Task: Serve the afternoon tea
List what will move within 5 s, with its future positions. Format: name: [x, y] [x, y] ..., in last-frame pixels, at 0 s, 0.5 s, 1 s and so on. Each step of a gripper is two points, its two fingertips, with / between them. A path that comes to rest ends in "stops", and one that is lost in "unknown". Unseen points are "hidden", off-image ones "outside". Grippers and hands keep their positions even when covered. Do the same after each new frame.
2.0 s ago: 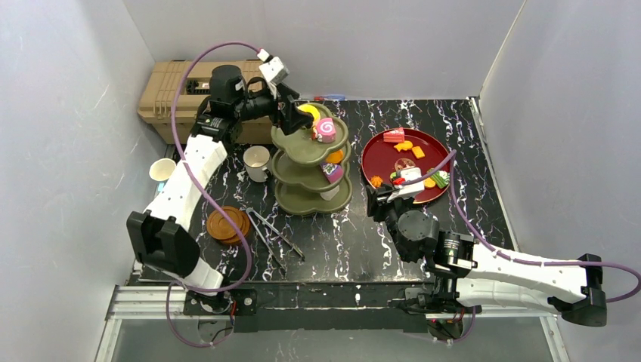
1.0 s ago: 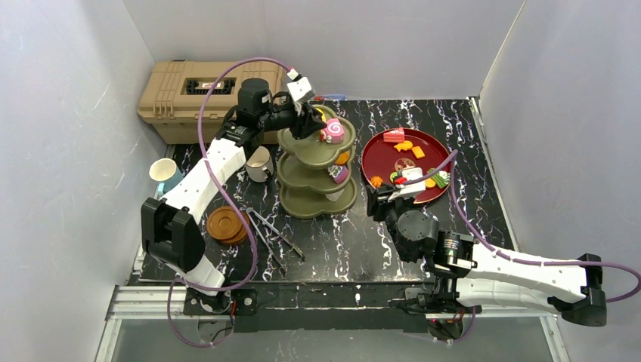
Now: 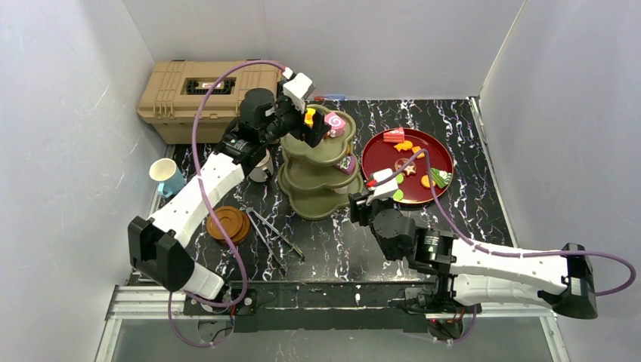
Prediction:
metal tongs: [272, 238] [272, 238] [272, 238] [272, 238] [272, 237] [264, 200] [278, 136] [278, 124] [282, 122] [288, 122] [293, 127]
robot's left gripper: [308, 107]/[332, 126] [254, 90]/[287, 111] [237, 113]/[271, 129] [233, 117]/[267, 131] [235, 122]/[269, 136] [241, 123]/[273, 138] [250, 119]/[278, 138] [266, 126]/[291, 138] [283, 131]/[289, 135] [284, 136]/[288, 141] [288, 140]/[292, 147]
robot's right gripper: [349, 194]/[366, 188] [298, 223]/[312, 211] [275, 242]/[284, 230] [279, 238]/[283, 234] [285, 239]/[286, 238] [288, 206]/[288, 206] [303, 148]/[303, 148] [300, 137]/[300, 137] [303, 139]/[303, 139] [303, 153]/[327, 138] [274, 145]/[306, 128]

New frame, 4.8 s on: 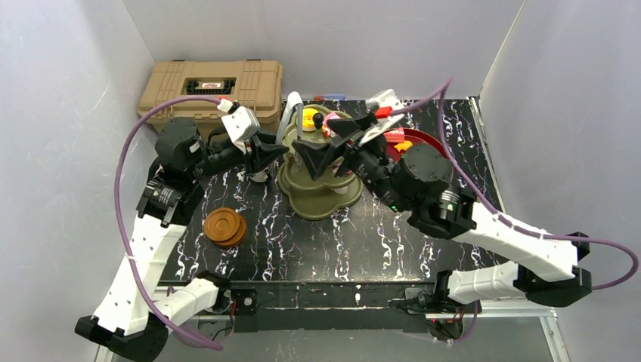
metal tongs: [291, 125] [295, 130] [295, 133] [294, 135] [302, 130] [310, 137] [312, 139] hidden hidden hidden [412, 150]
robot's left gripper: [286, 139]/[289, 145] [291, 142]/[294, 149] [289, 141]/[292, 148] [285, 131]/[299, 161] [292, 140]/[304, 166] [299, 143]/[303, 152] [299, 145]/[303, 153] [294, 131]/[313, 170] stops
robot's right gripper: [293, 141]/[324, 122] [272, 138]/[305, 124] [277, 135]/[299, 127] [284, 132]/[295, 128] [289, 131]/[300, 127] [286, 129]/[308, 123] [294, 130]/[307, 127] [340, 126]/[353, 124] [393, 121]/[405, 121] [416, 123]/[426, 125] [416, 125]/[427, 127]

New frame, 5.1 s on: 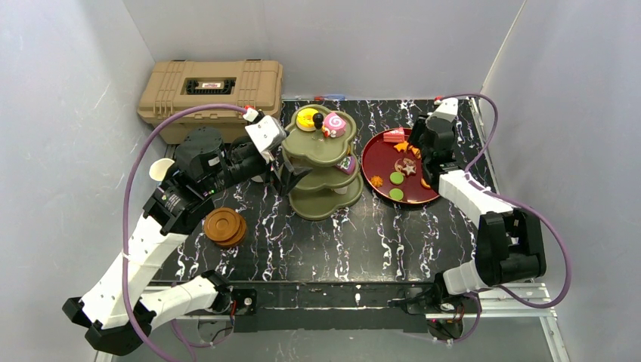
star-shaped cookie: [409, 169] [409, 169] [409, 169] [409, 169] [409, 172] [406, 167] [405, 163] [405, 163] [404, 162] stops
robot's left gripper: [291, 134]/[313, 167] [290, 133]/[312, 166] [289, 132]/[311, 166] [288, 132]/[311, 166] [286, 130]/[310, 163] [260, 121]/[291, 139] stops
robot's right gripper: [416, 126]/[427, 128] [414, 128]/[427, 130] [413, 131]/[427, 133] [413, 131]/[423, 132] [416, 131]/[426, 132] [396, 96]/[408, 96] [408, 117]/[418, 117] [408, 124]/[417, 125] [408, 126]/[419, 127] [406, 122]/[421, 123] [411, 125]/[419, 126]

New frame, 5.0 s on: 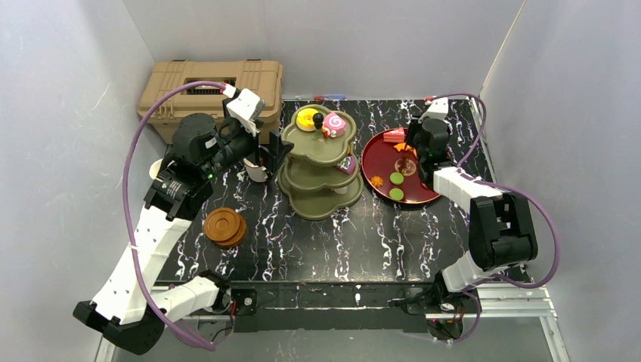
metal tongs: [409, 148] [408, 147] [406, 116] [349, 107] [335, 113] [336, 115] [337, 116] [337, 116] [340, 116] stops
star-shaped cookie: [404, 157] [403, 156] [392, 133] [333, 130] [322, 138] [323, 140] [324, 142] hidden hidden hidden [327, 148]
robot's left gripper: [264, 122]/[293, 143] [264, 122]/[294, 142] [263, 122]/[293, 142] [262, 122]/[292, 142] [263, 122]/[292, 142] [266, 119]/[295, 141] [274, 119]/[300, 144] [334, 109]/[347, 147] [335, 97]/[347, 125] [335, 108]/[344, 131] [339, 113]/[345, 128]
robot's right gripper: [411, 125]/[419, 126] [411, 125]/[418, 126] [411, 88]/[419, 89] [363, 77]/[370, 76] [337, 89]/[344, 87] [336, 92]/[342, 90] [335, 94]/[342, 91] [332, 96]/[339, 93] [336, 97]/[342, 94] stops

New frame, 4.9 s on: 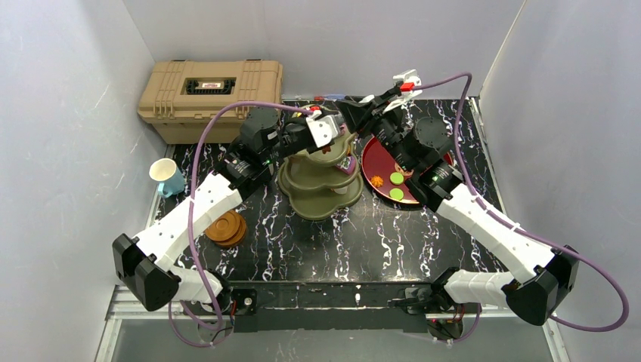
robot's left gripper: [339, 114]/[344, 126] [341, 117]/[344, 124] [341, 117]/[344, 124] [331, 99]/[349, 137] [312, 102]/[335, 137] [310, 108]/[333, 142] [309, 111]/[332, 145] stops
robot's right gripper: [338, 100]/[344, 97] [338, 101]/[345, 97] [340, 101]/[347, 98] [357, 92]/[365, 89] [406, 104]/[415, 104] [446, 134]/[455, 136] [449, 131]/[462, 134] [445, 129]/[461, 133] [447, 130]/[457, 132] [446, 127]/[456, 129] [429, 106]/[439, 107]

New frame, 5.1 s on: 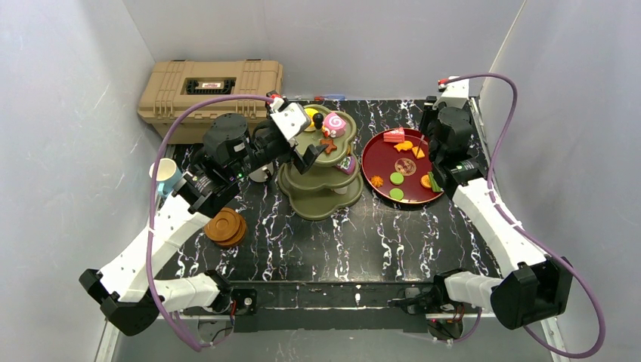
metal tongs: hidden hidden [413, 164] [413, 171] [413, 179] [412, 160] [412, 143] [416, 140] [417, 138] [413, 126] [409, 115]
robot's left gripper: [305, 109]/[329, 143] [304, 111]/[328, 145] [303, 114]/[327, 147] [303, 114]/[327, 147] [303, 113]/[327, 147] [303, 113]/[327, 147] [353, 135]/[368, 172] [404, 133]/[416, 167] [411, 129]/[422, 155] [414, 139]/[417, 145] [388, 134]/[391, 138]
robot's right gripper: [429, 108]/[439, 109] [419, 126]/[427, 126] [412, 136]/[420, 137] [412, 140]/[421, 141] [410, 152]/[424, 153] [414, 154]/[421, 154] [421, 108]/[428, 110] [431, 114]/[437, 118] [434, 119]/[439, 123] [432, 115]/[441, 122] [407, 119]/[437, 120]

